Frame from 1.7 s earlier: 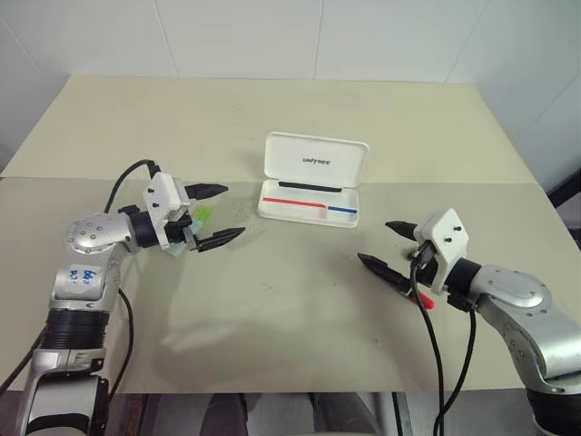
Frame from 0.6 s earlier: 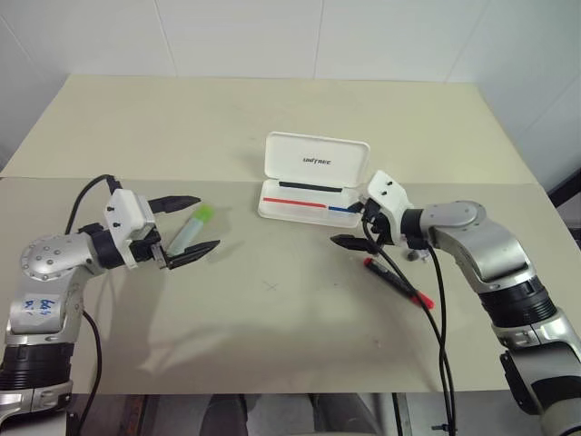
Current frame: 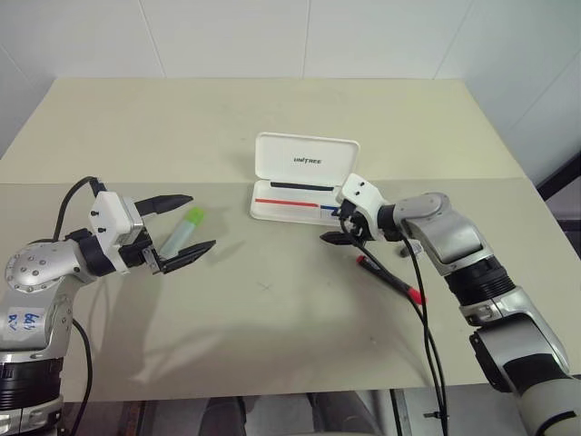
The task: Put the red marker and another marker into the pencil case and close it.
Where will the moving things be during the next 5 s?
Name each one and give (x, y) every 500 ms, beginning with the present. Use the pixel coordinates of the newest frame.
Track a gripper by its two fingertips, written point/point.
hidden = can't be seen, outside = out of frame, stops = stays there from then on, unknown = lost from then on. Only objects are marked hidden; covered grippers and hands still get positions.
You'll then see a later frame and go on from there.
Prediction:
white pencil case: (304, 180) (299, 201) (293, 223) (288, 243) (285, 253) (284, 251) stops
red and black marker: (391, 282) (392, 282) (393, 282) (393, 282) (393, 282) (393, 282) (393, 282) (393, 282) (391, 283) (389, 284) (391, 245)
left gripper: (193, 198)/(216, 241) (196, 197)/(218, 239) (199, 195)/(220, 238) (200, 195)/(220, 238) (198, 195)/(217, 240) (202, 196)/(221, 241) (208, 198)/(227, 243) (212, 201)/(230, 245) (213, 207)/(229, 252) (214, 213)/(229, 260) (215, 213)/(229, 260)
right gripper: (331, 213)/(320, 237) (329, 238)/(321, 255) (326, 263)/(322, 273) (323, 286)/(321, 292) (314, 288)/(317, 306) (311, 277)/(317, 316) (323, 260)/(324, 307) (353, 239)/(344, 282) (366, 256)/(359, 282) (379, 272)/(373, 282) (380, 234)/(375, 245)

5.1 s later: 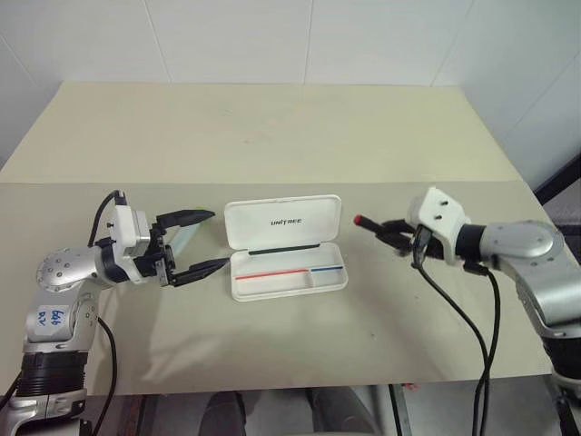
red and black marker: (391, 235) (335, 240) (301, 250) (293, 255) stops
green-capped highlighter: (186, 233) (185, 233) (184, 234) (183, 234) (184, 234) (185, 233) (185, 233) (186, 235) (185, 215) (224, 177) (280, 212)
left gripper: (215, 213)/(230, 260) (212, 218)/(227, 264) (202, 220)/(218, 267) (186, 229)/(199, 278) (175, 224)/(191, 270) (168, 206)/(193, 244) (169, 214)/(199, 240) (176, 230)/(198, 244) (176, 214)/(193, 224) (214, 175)/(228, 191) (269, 206)/(278, 226)
right gripper: (380, 224)/(375, 235) (323, 232)/(320, 244) (289, 242)/(287, 255) (280, 245)/(281, 261) (289, 236)/(290, 266) (306, 223)/(306, 272) (335, 219)/(328, 267) (348, 217)/(339, 265) (353, 216)/(343, 264) (359, 214)/(348, 261) (380, 245)/(376, 295)

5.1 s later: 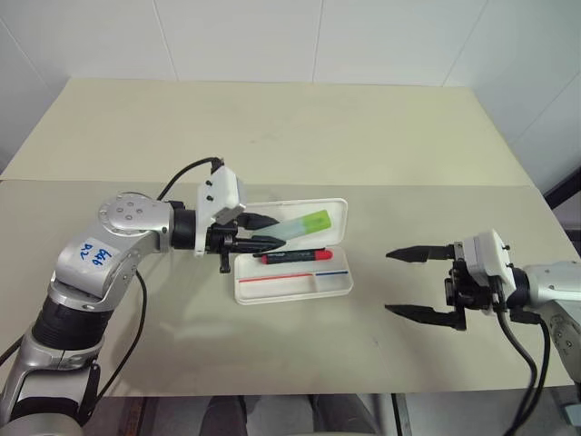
white pencil case: (290, 251) (290, 251) (294, 251) (293, 251) (292, 251) (289, 250) (283, 250) (279, 248) (276, 250) (277, 253) (280, 255)
red and black marker: (297, 256) (297, 256) (300, 256) (299, 256) (298, 256) (296, 255) (291, 255) (287, 254) (285, 256) (285, 258) (288, 260)
green-capped highlighter: (290, 229) (294, 264) (271, 281) (276, 284) (278, 286) (276, 286) (270, 287) (267, 286) (265, 288) (267, 291) (269, 293)
small gray eraser: (418, 255) (418, 255) (421, 256) (420, 256) (418, 255) (415, 253) (409, 249) (402, 249) (395, 236) (358, 245) (328, 267)
left gripper: (279, 222)/(286, 243) (284, 254)/(288, 276) (265, 272)/(269, 292) (267, 264)/(273, 298) (267, 257)/(274, 300) (260, 242)/(266, 288) (227, 237)/(235, 284) (214, 237)/(223, 284) (219, 230)/(227, 279) (210, 231)/(217, 279) (200, 236)/(208, 283)
right gripper: (386, 255)/(384, 306) (396, 257)/(401, 310) (398, 235)/(398, 286) (398, 234)/(396, 283) (399, 234)/(396, 281) (409, 236)/(406, 275) (406, 235)/(406, 270) (404, 243)/(402, 259) (398, 231)/(395, 242) (360, 239)/(359, 252) (330, 261)/(331, 273)

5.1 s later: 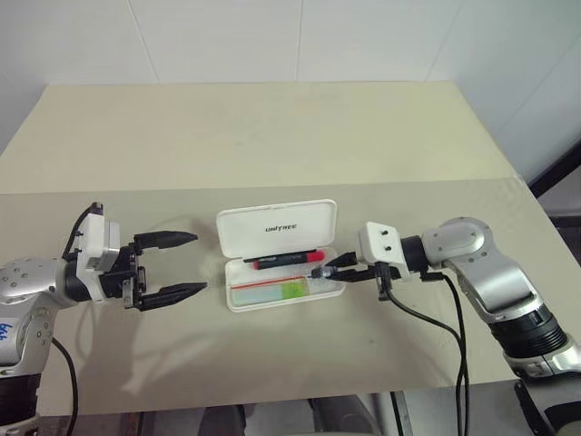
white pencil case: (281, 255) (282, 255) (283, 255) (287, 255) (289, 256) (290, 256) (292, 267) (295, 275) stops
small gray eraser: (323, 272) (331, 284) (333, 284) (335, 285) (337, 286) (339, 286) (339, 286) (339, 285) hidden hidden hidden
left gripper: (198, 237)/(207, 284) (196, 236)/(206, 283) (201, 219)/(213, 267) (216, 212)/(226, 247) (234, 208)/(238, 228) (252, 204)/(251, 209) (274, 226)/(272, 231) (274, 257)/(271, 262) (281, 268)/(277, 272) (287, 267)/(283, 271) (265, 246)/(263, 268)
right gripper: (325, 265)/(326, 277) (320, 251)/(327, 298) (322, 233)/(322, 282) (345, 226)/(341, 274) (361, 219)/(356, 268) (378, 213)/(371, 262) (394, 212)/(392, 262) (396, 207)/(398, 261) (391, 211)/(392, 263) (389, 213)/(389, 265) (396, 215)/(394, 266)

